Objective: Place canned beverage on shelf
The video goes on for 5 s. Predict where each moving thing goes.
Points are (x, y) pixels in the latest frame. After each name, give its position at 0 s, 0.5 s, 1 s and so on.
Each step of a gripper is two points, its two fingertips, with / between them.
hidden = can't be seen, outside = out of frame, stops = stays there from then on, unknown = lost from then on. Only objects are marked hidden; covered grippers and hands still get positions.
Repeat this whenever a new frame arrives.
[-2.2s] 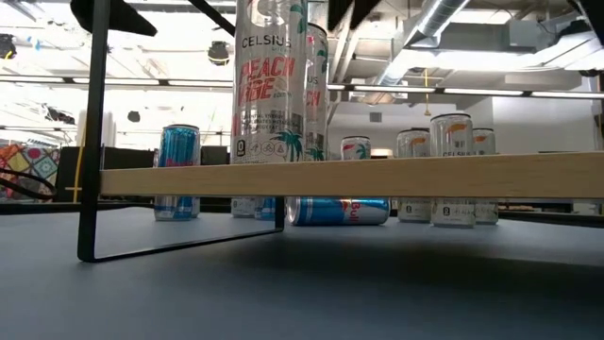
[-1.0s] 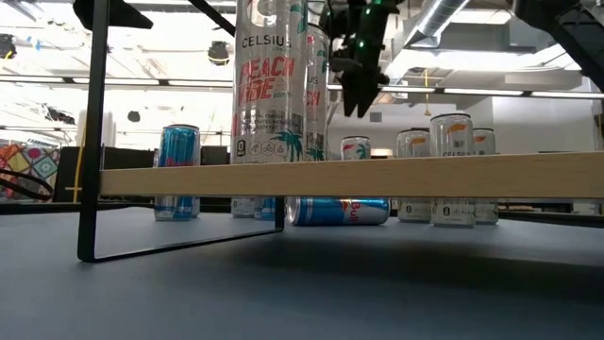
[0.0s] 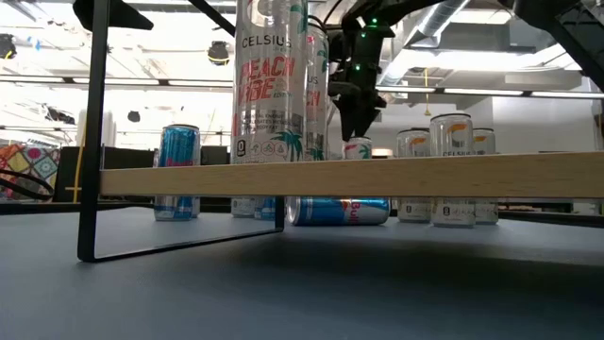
silver Celsius Peach Vibe can: (357, 177) (357, 177) (357, 177) (357, 177) (357, 177) (357, 177) hidden hidden hidden hidden (331, 11)
left gripper: (153, 26)/(143, 0) (153, 26)/(143, 0) (153, 30)/(143, 0) (151, 33)/(143, 3) (151, 33)/(144, 3) (151, 34)/(144, 4) (150, 34)/(144, 3) (150, 35)/(142, 1) (149, 37)/(143, 2) (151, 42)/(146, 6) (153, 44)/(148, 9)
right gripper: (345, 142)/(358, 140) (345, 134)/(354, 133) (363, 127)/(370, 127) (353, 129)/(366, 130) (352, 142)/(364, 142) (351, 155)/(362, 153) outside outside outside outside outside

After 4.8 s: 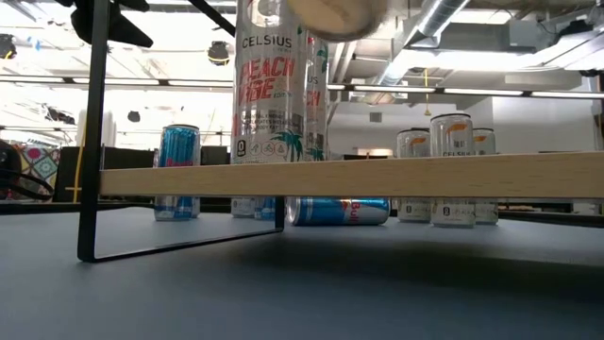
silver Celsius Peach Vibe can: (337, 4) (323, 23) (329, 31) (345, 46) (373, 56) (397, 54) (392, 53) (413, 77) (441, 102) (468, 106) (475, 104)
left gripper: (153, 43)/(148, 8) (152, 44)/(148, 9) (151, 46)/(147, 12) (151, 46)/(147, 12) (151, 46)/(147, 12) (151, 47)/(147, 13) (150, 49)/(145, 16) (150, 50)/(144, 17) stops

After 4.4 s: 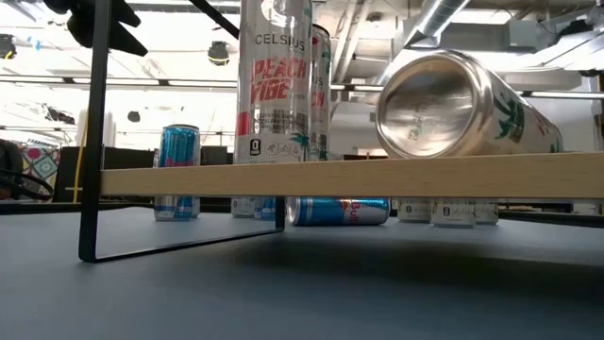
silver Celsius Peach Vibe can: (466, 107) (474, 105) (481, 103) (474, 104) (459, 114) (480, 121) (465, 124) (443, 125) (438, 127) (517, 138) (534, 120)
left gripper: (147, 53)/(141, 23) (148, 52)/(142, 21) (148, 51)/(143, 20) (148, 52)/(143, 21) (147, 53)/(143, 23) (147, 53)/(142, 24) (147, 53)/(142, 24) (147, 55)/(141, 26) (143, 59)/(138, 33) (143, 59)/(138, 33) (142, 64)/(136, 40)
right gripper: outside outside (578, 115)/(477, 99) (567, 112)/(470, 101) (563, 145)/(478, 128) (568, 140)/(508, 129) (536, 132)/(495, 123) (501, 127)/(475, 118) (491, 126)/(469, 118) (568, 132)/(544, 127) (581, 93)/(558, 92)

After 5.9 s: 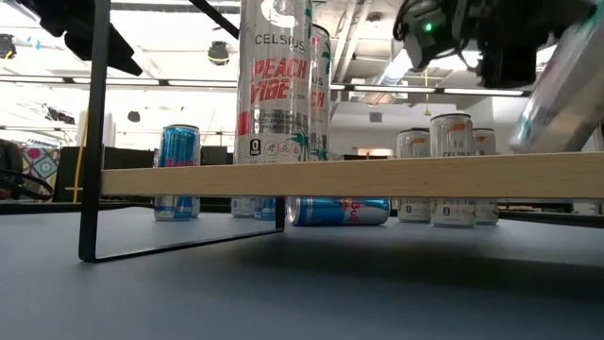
silver Celsius Peach Vibe can: (564, 89) hidden hidden hidden hidden hidden hidden hidden hidden (592, 27) (582, 44)
left gripper: (141, 74)/(133, 53) (141, 73)/(128, 47) (141, 73)/(122, 41) (142, 73)/(118, 36) stops
right gripper: (602, 24)/(585, 28) outside outside outside outside outside outside outside (599, 6)/(589, 28) (581, 0)/(551, 37) (541, 12)/(518, 38)

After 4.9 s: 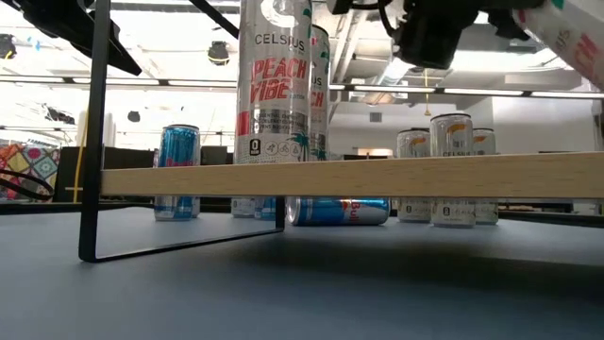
silver Celsius Peach Vibe can: (583, 40) (578, 62) (561, 66) (502, 66) (444, 61) (476, 59) stops
left gripper: (140, 74)/(120, 31) (140, 74)/(120, 31) (140, 74)/(119, 32) (142, 73)/(118, 32) (142, 73)/(117, 31) (141, 57)/(117, 23) (136, 17)/(120, 4) outside outside outside outside
right gripper: (547, 0)/(522, 36) (517, 59)/(500, 47) (477, 49)/(480, 32) (431, 26)/(465, 12) (404, 4)/(483, 0) (404, 7)/(514, 0) outside outside outside outside outside

